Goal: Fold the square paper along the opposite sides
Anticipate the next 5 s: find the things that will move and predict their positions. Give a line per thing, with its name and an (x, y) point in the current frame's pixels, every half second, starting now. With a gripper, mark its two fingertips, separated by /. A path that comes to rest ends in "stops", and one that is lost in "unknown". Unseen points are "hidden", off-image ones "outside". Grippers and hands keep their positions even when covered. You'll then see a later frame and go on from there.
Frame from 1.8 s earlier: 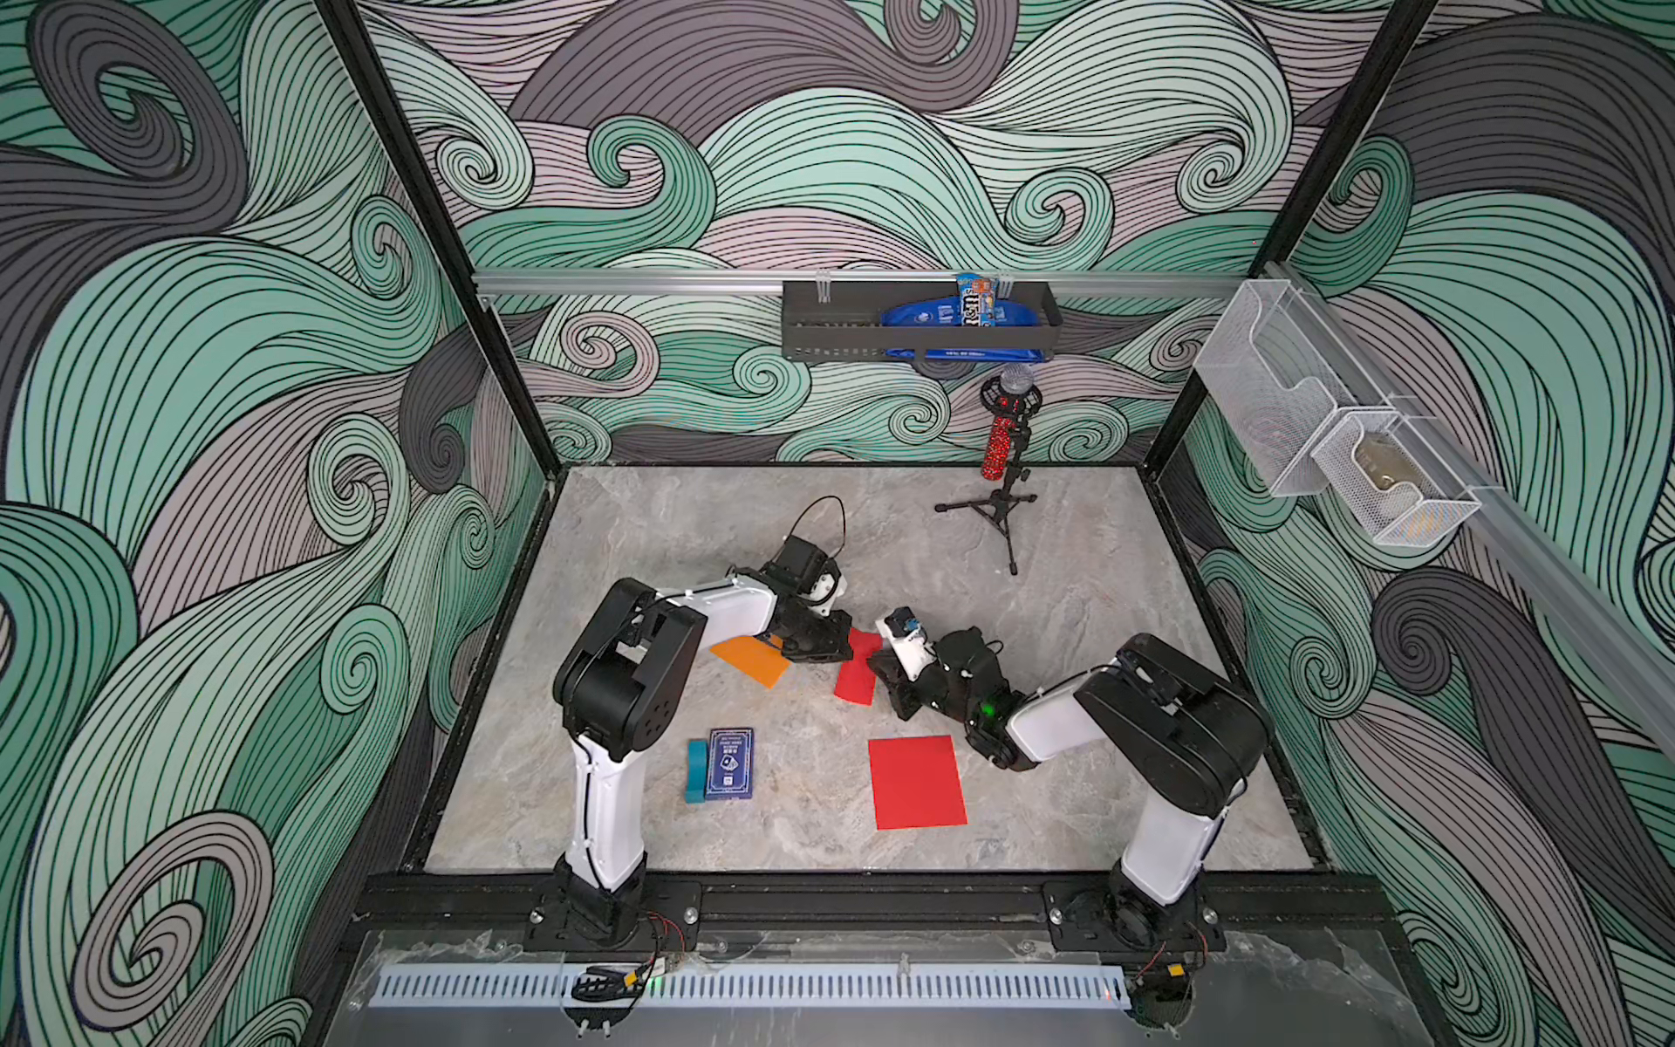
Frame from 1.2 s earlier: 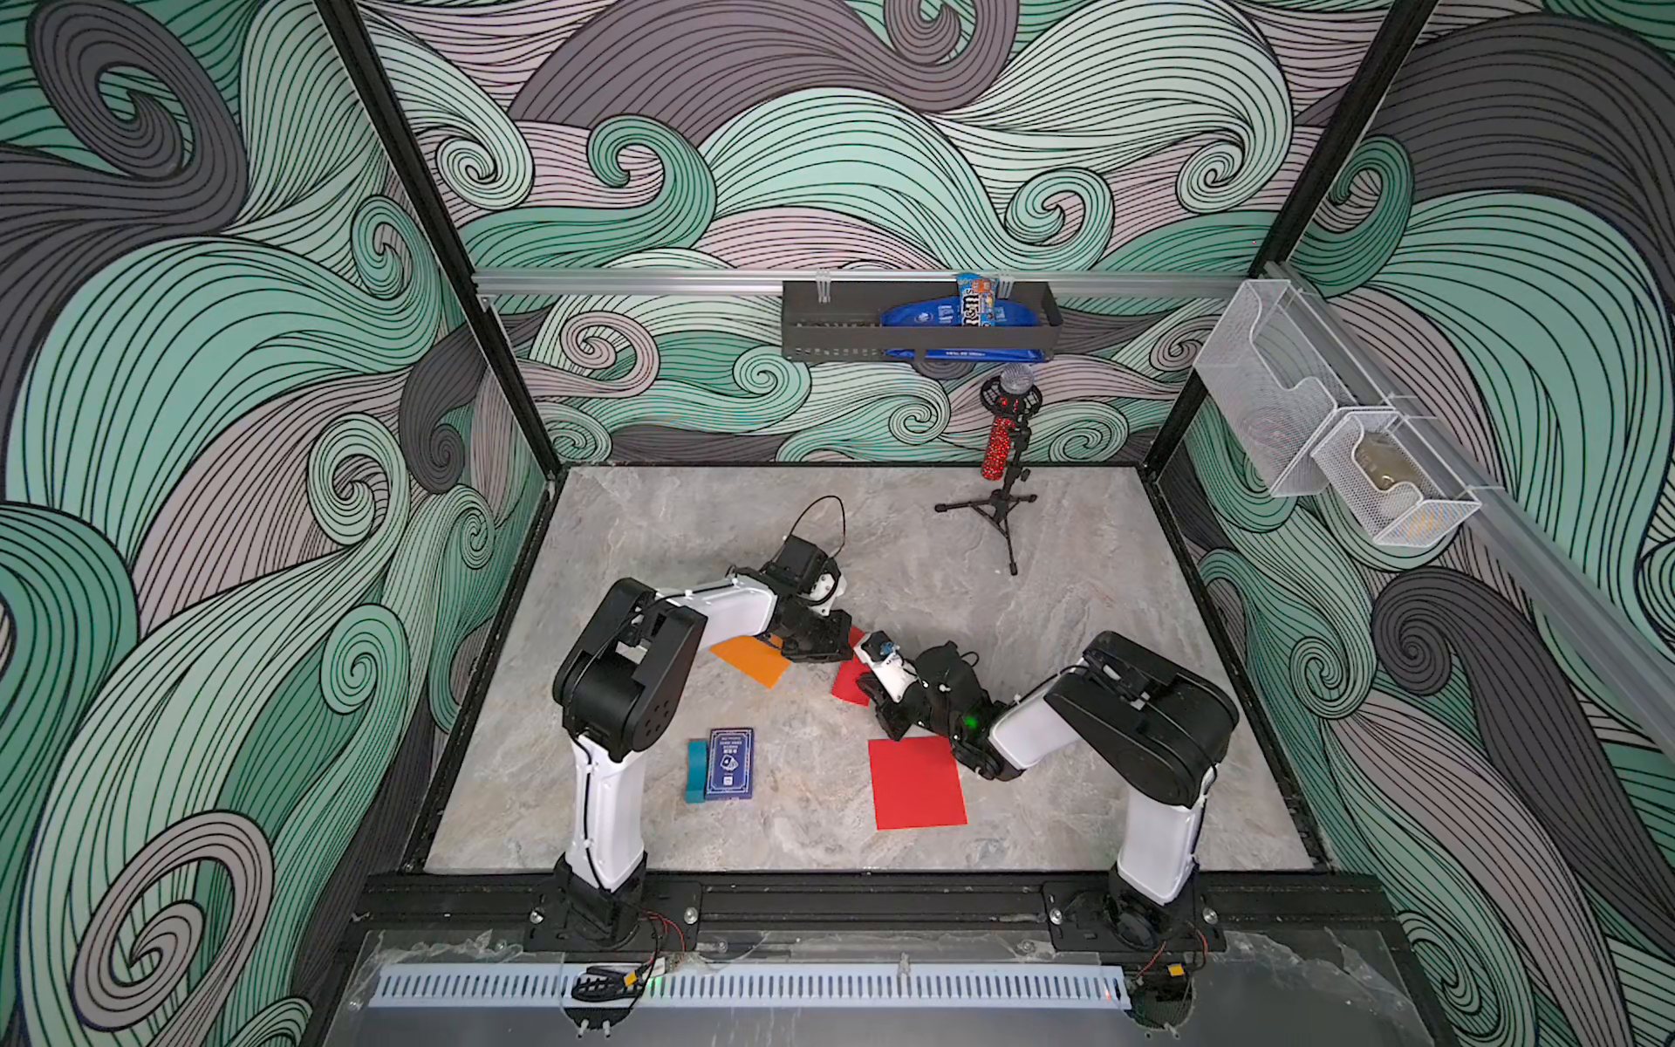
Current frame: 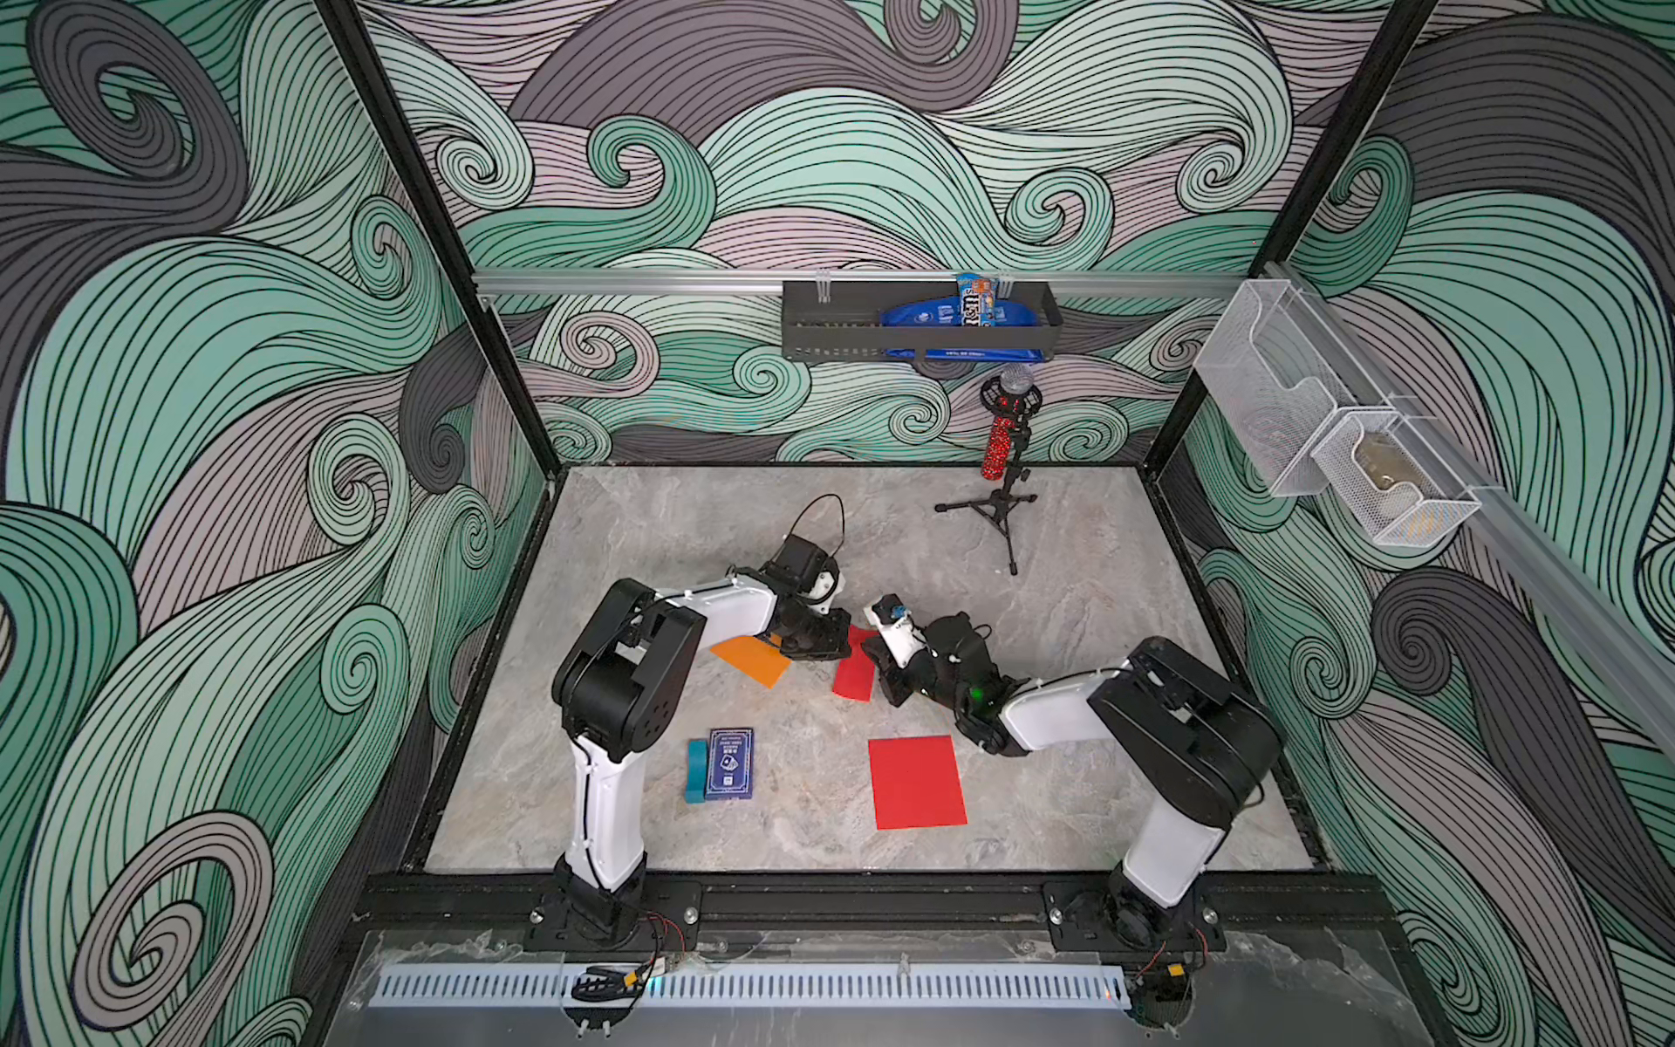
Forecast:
folded red paper: (856, 665) (856, 661) (856, 657) (851, 657) (853, 657) (860, 621) (866, 610) (866, 605) (872, 592) (879, 575) (888, 568)
robot's left gripper: (843, 653)/(845, 653) (843, 652)/(845, 652) (841, 649)/(843, 649) (838, 646)/(840, 646) (841, 649)/(842, 648) (852, 604)/(853, 603) (857, 600)/(858, 599) (854, 595)/(855, 594) (839, 609)/(855, 592) (795, 611)/(818, 598) (793, 620)/(817, 607)
robot's right gripper: (862, 649)/(866, 645) (866, 651)/(869, 648) (873, 635)/(876, 633) (876, 626)/(880, 623) (881, 633)/(898, 625) (891, 622)/(904, 627) (880, 629)/(887, 639) (876, 635)/(877, 638) (882, 621)/(883, 622) (890, 595)/(891, 596) (898, 594)/(900, 596)

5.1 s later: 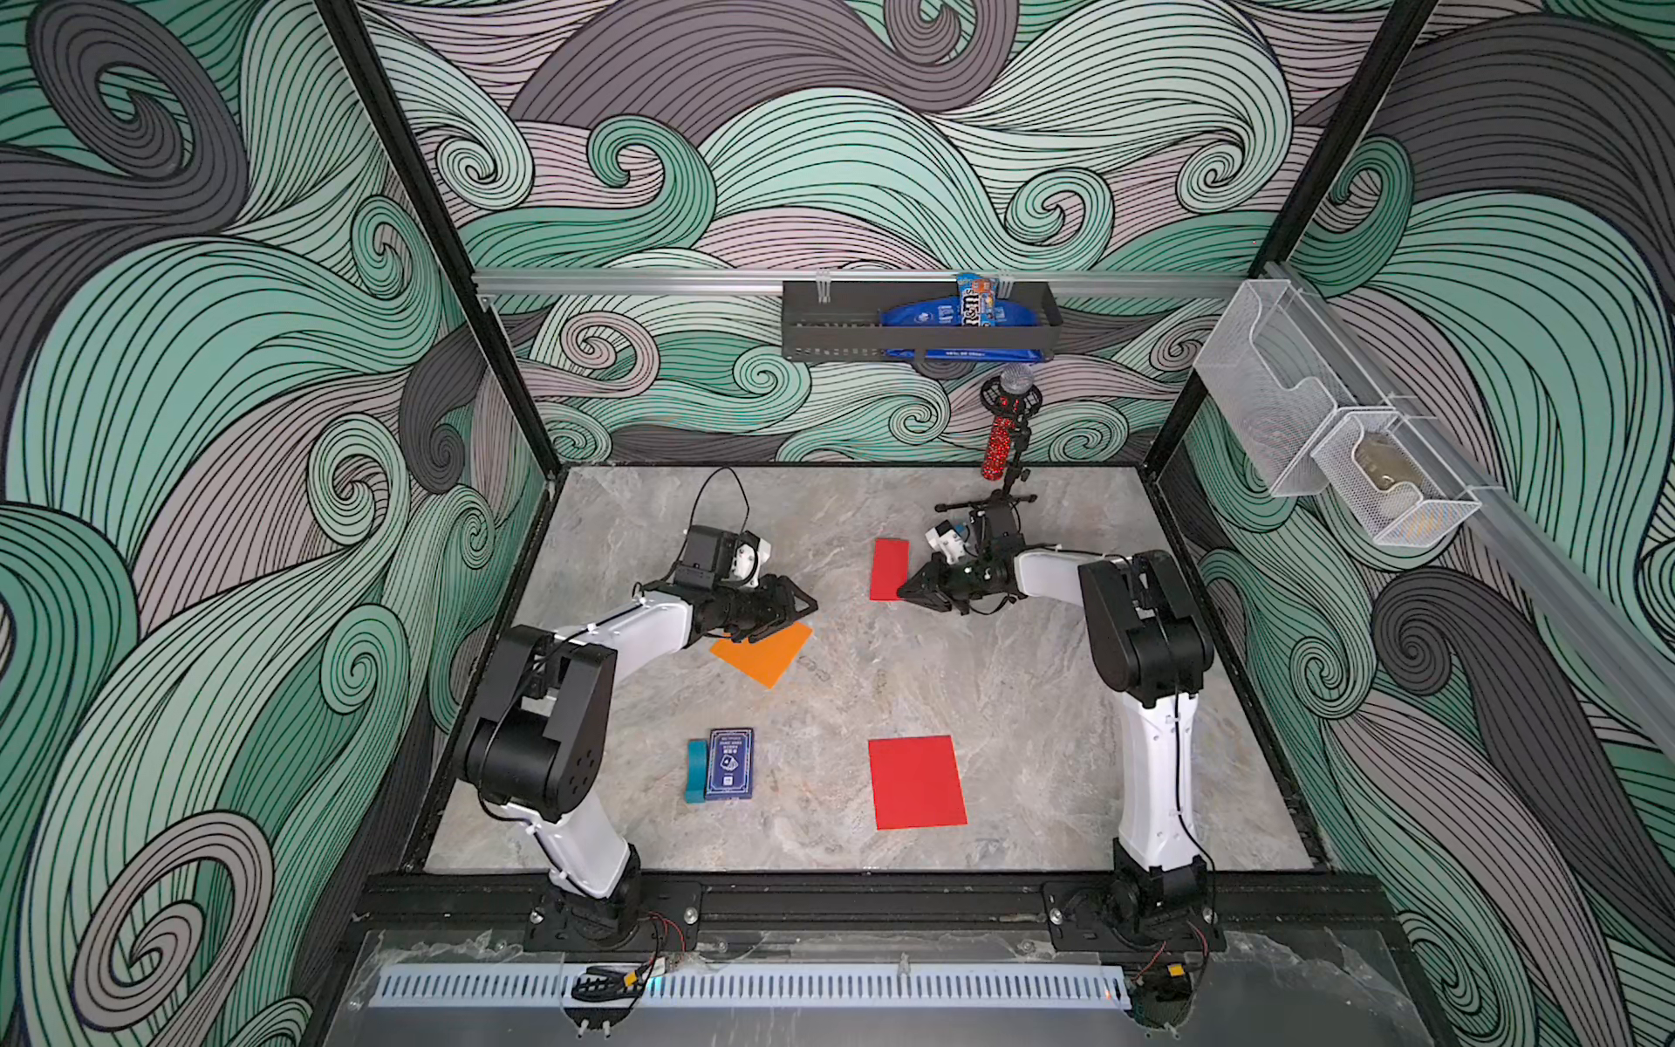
orange paper: (762, 647) (762, 647) (762, 647) (762, 647) (762, 647) (762, 647) (762, 647) (762, 647) (771, 649) (808, 660) (806, 662)
robot's left gripper: (794, 619)/(817, 606) (794, 618)/(817, 606) (788, 613)/(811, 602) (777, 608)/(801, 598) (773, 606)/(798, 596) (773, 606)/(798, 596) (773, 606)/(798, 596) (722, 606)/(744, 593) (702, 621)/(723, 606) (715, 632)/(735, 617) (740, 652)/(768, 636)
robot's right gripper: (899, 592)/(903, 595) (915, 587)/(924, 592) (935, 574)/(948, 578) (914, 563)/(932, 564) (886, 543)/(916, 541) (877, 558)/(911, 552) (881, 562)/(914, 557) (778, 609)/(798, 586) (763, 643)/(777, 619) (808, 660)/(834, 648) (819, 631)/(844, 626)

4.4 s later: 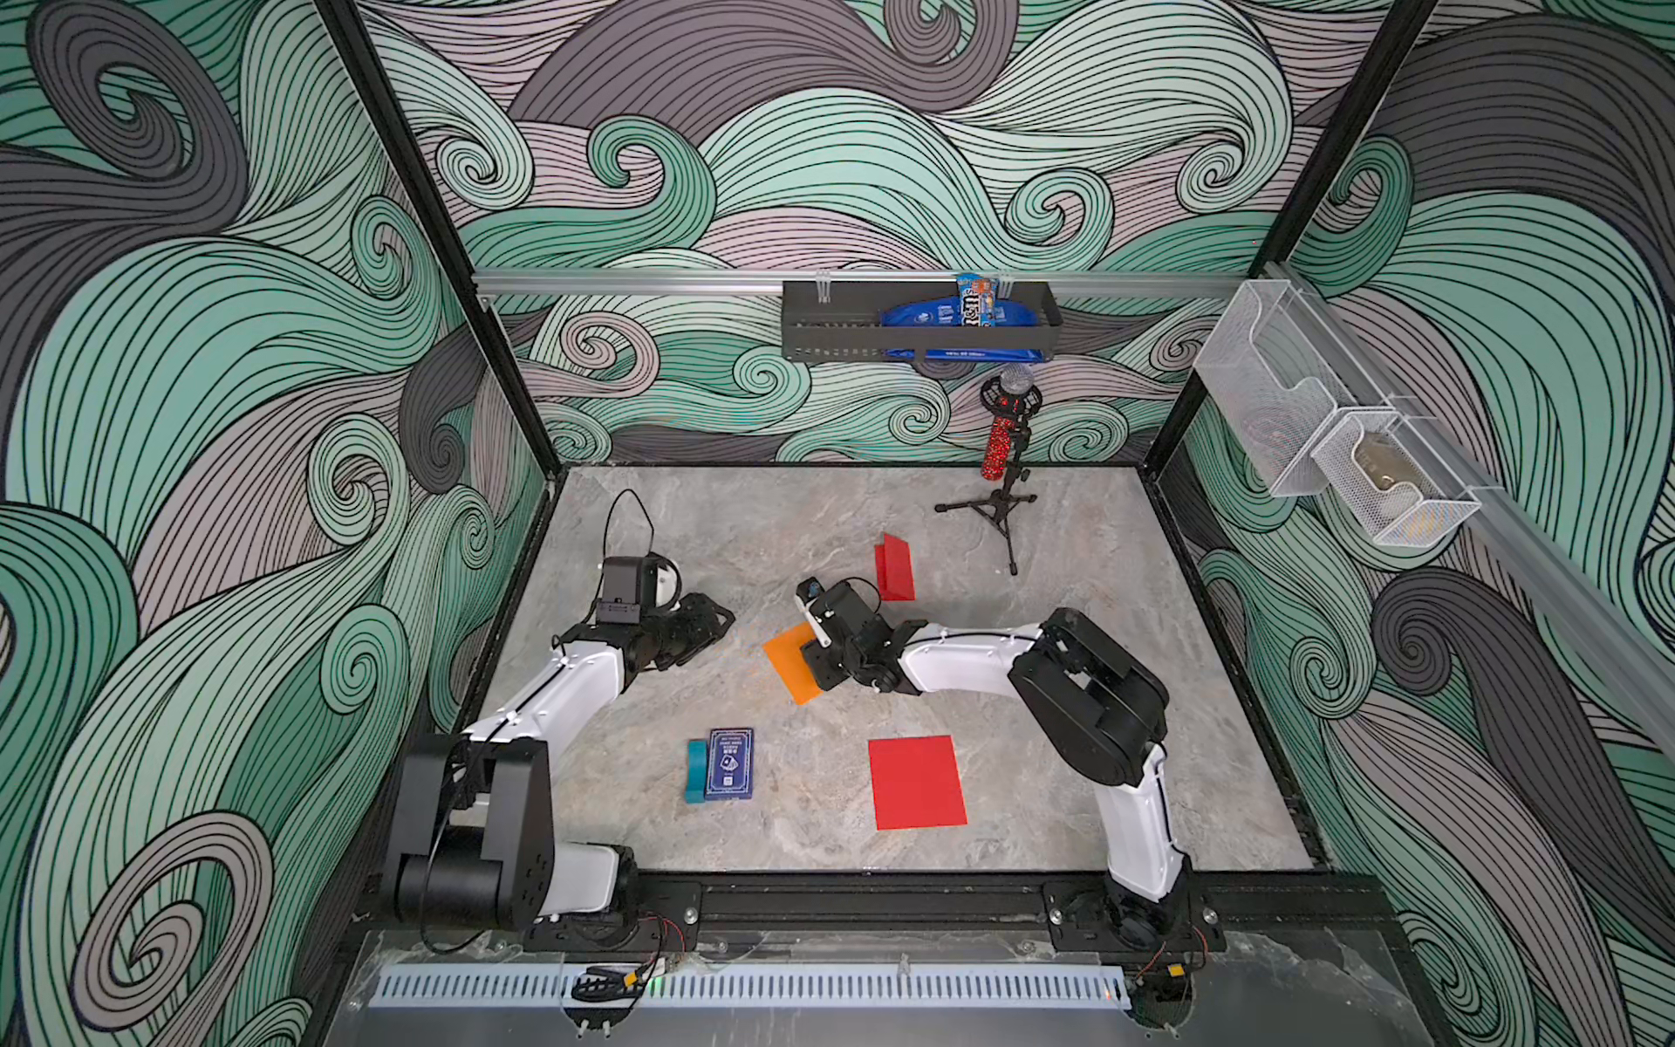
orange paper: (809, 660) (806, 661) (803, 663) (801, 665) (801, 666) (800, 669) (796, 652) (827, 618) (832, 623) (845, 606) (838, 606)
robot's left gripper: (712, 631)/(732, 617) (738, 642)/(762, 629) (760, 670)/(796, 654) (764, 665)/(800, 649) (766, 665)/(797, 651) (768, 667)/(783, 660) (778, 648)/(789, 644) (803, 610)/(811, 607) stops
robot's right gripper: (806, 656)/(830, 641) (807, 641)/(833, 635) (846, 663)/(867, 659) (817, 679)/(834, 673) (812, 681)/(829, 676) (814, 678)/(831, 674) (834, 644)/(850, 639) (876, 634)/(886, 637) (842, 627)/(845, 630) (852, 610)/(852, 610) (857, 604)/(857, 605)

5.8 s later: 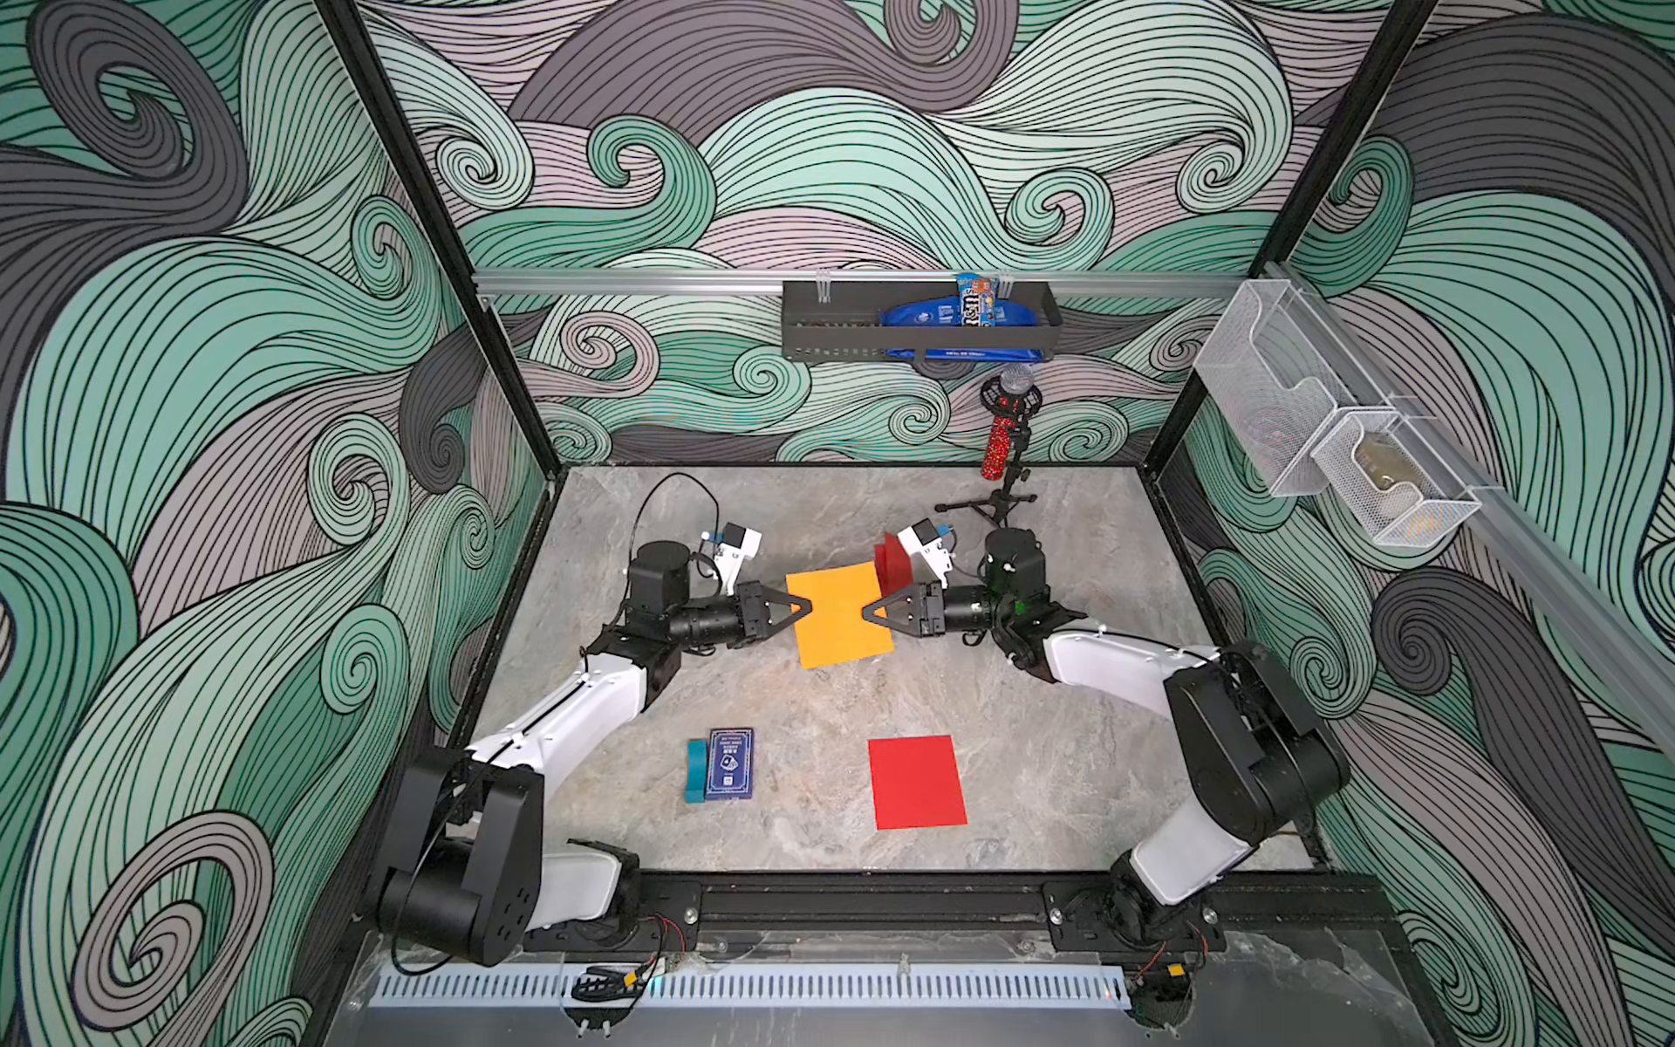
robot's right gripper: (863, 612)/(864, 613) (867, 590)/(872, 590) (854, 616)/(854, 617) (872, 611)/(868, 612) (862, 614)/(860, 613) (854, 611)/(856, 611) (857, 601)/(859, 600) (838, 612)/(840, 607) (822, 618)/(823, 614) (811, 626)/(810, 623) (809, 623)/(808, 622)

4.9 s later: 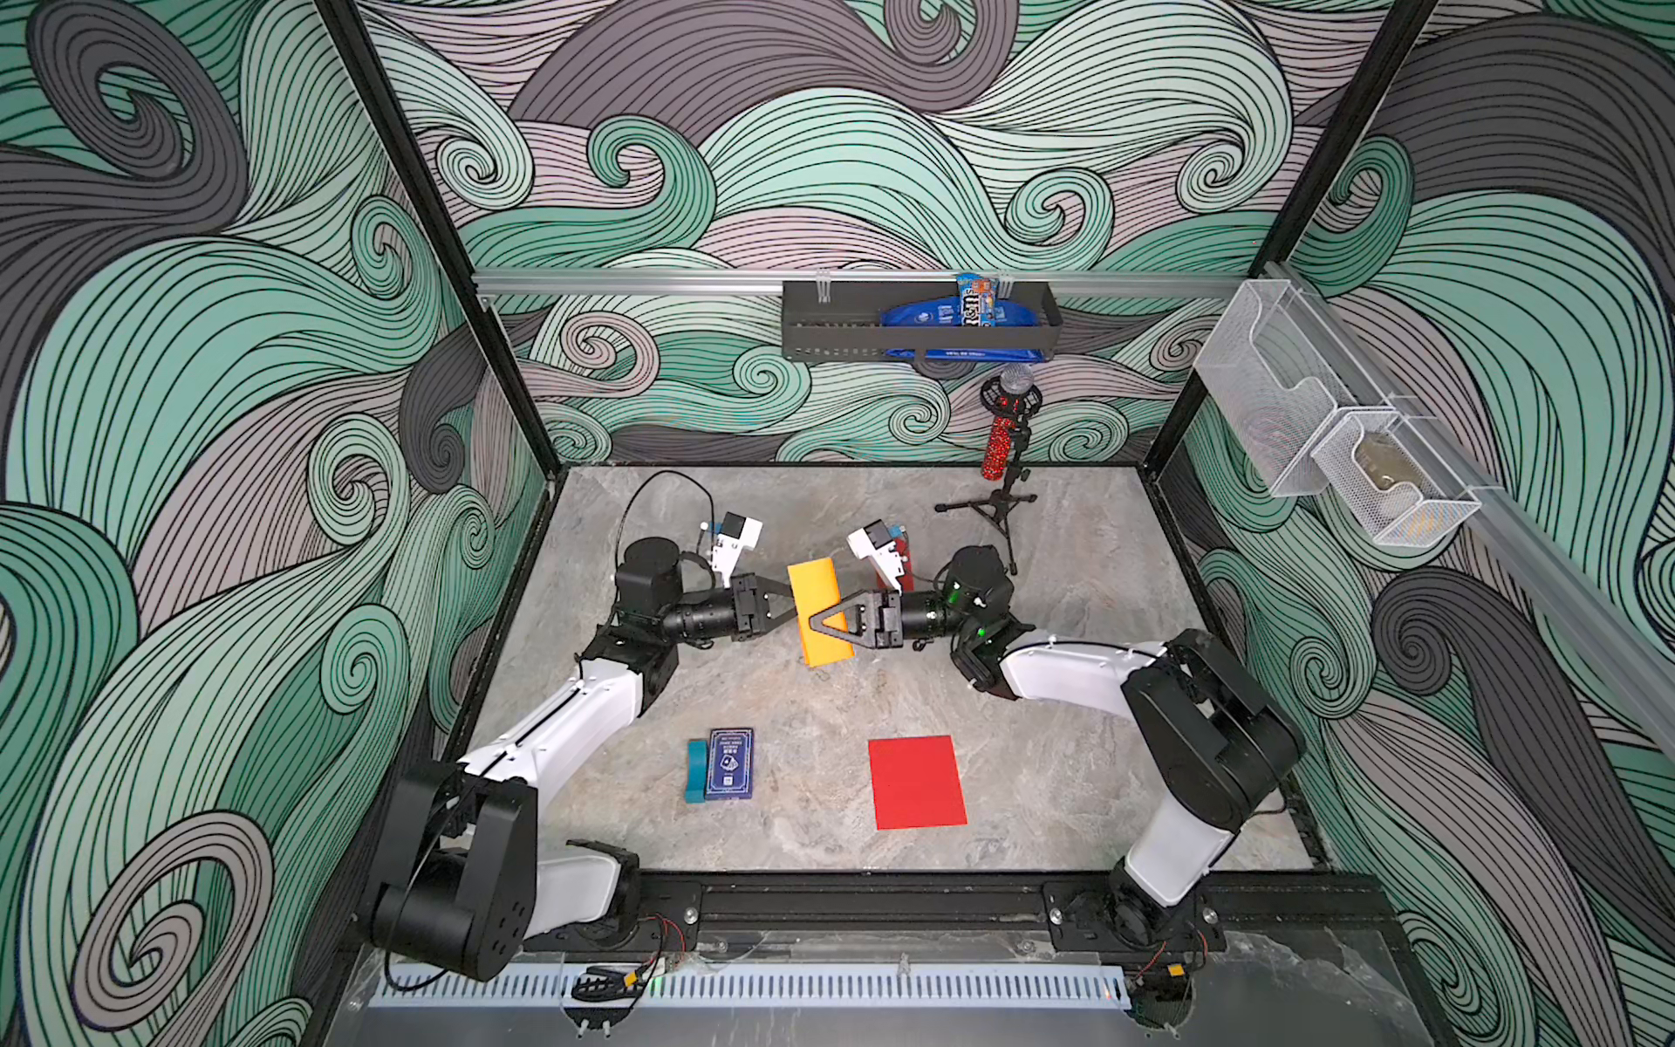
orange paper: (819, 612) (819, 612) (819, 612) (819, 612) (819, 612) (819, 612) (818, 614) (817, 618) (793, 641) (791, 670) (790, 675)
robot's left gripper: (814, 600)/(815, 599) (814, 599)/(814, 599) (814, 600)/(814, 599) (814, 600)/(814, 600) (812, 600)/(812, 600) (770, 578)/(782, 572) (798, 600)/(805, 599) (804, 602)/(804, 602) (787, 627)/(789, 626) (783, 662)/(785, 662) (782, 664)/(783, 663)
robot's right gripper: (810, 622)/(809, 621) (809, 622)/(808, 622) (808, 621)/(808, 621) (808, 621)/(807, 621) (807, 620)/(807, 620) (807, 623)/(807, 623) (805, 624)/(805, 624) (808, 627)/(806, 625) (865, 656)/(875, 629) (814, 682)/(821, 663) (796, 674)/(797, 673)

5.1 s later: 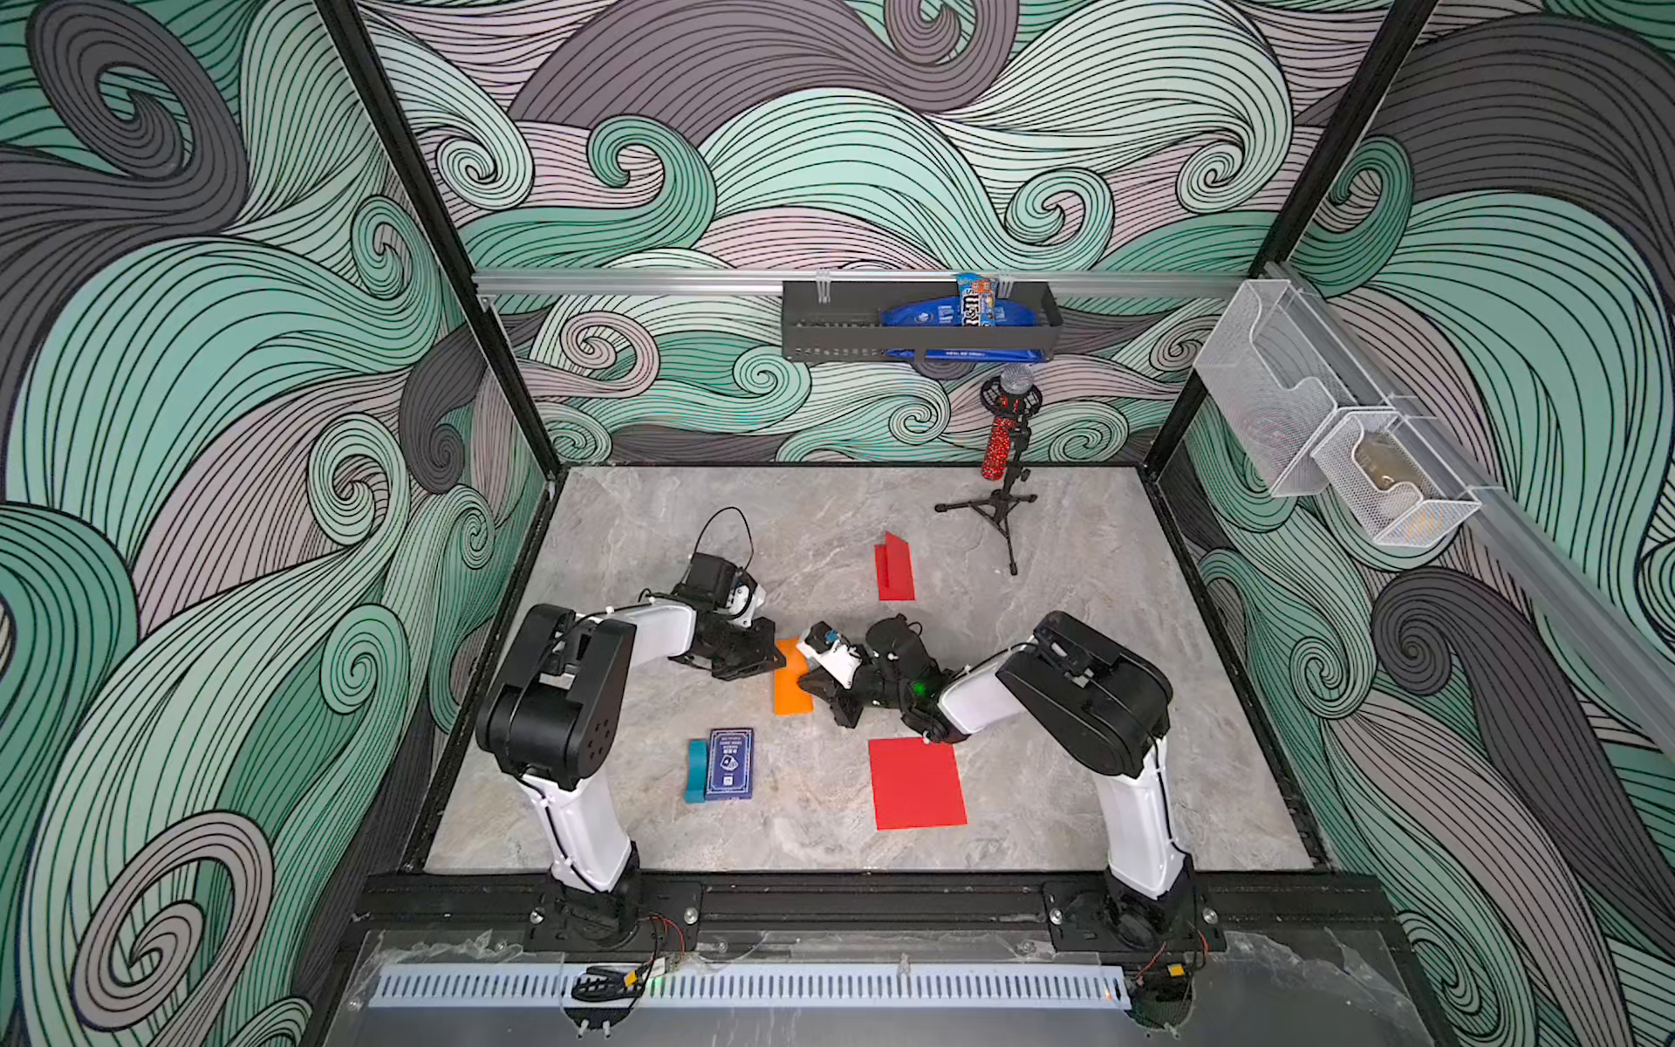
orange paper: (790, 675) (790, 678) (791, 676) (797, 677) (800, 676) (798, 679) (796, 680) (801, 683) (820, 703) stops
robot's left gripper: (782, 664)/(783, 663) (782, 664)/(783, 663) (783, 666)/(785, 665) (786, 669)/(788, 668) (786, 669)/(788, 668) (786, 668)/(787, 668) (786, 668)/(788, 668) (786, 668)/(788, 668) (811, 687)/(813, 687) stops
robot's right gripper: (800, 682)/(801, 681) (805, 698)/(805, 697) (827, 716)/(827, 714) (796, 666)/(796, 665) (797, 659)/(798, 658) (819, 642)/(820, 641) (789, 641)/(790, 640) (803, 639)/(803, 639) (840, 671)/(841, 668) (827, 701)/(828, 698) (826, 703)/(827, 701)

